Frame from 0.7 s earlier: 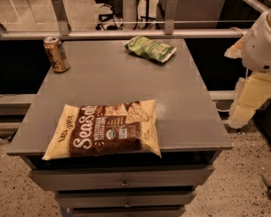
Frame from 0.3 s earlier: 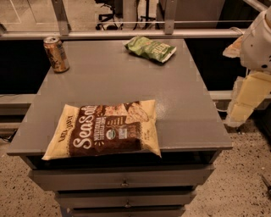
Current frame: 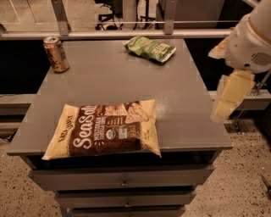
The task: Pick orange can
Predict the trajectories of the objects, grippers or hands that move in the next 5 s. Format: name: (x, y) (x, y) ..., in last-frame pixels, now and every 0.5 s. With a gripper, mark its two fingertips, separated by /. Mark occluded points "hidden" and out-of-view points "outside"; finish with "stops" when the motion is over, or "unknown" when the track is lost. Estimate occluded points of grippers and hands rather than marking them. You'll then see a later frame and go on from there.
robot gripper: (217, 120)/(210, 55) (171, 110)/(167, 54) (146, 104)/(145, 53) (132, 101)/(132, 53) (117, 97)/(119, 52) (87, 86)/(95, 46) (68, 79)/(82, 43) (54, 75)/(72, 42) (47, 72)/(65, 43) (44, 67)/(59, 45) (44, 60)/(53, 48)

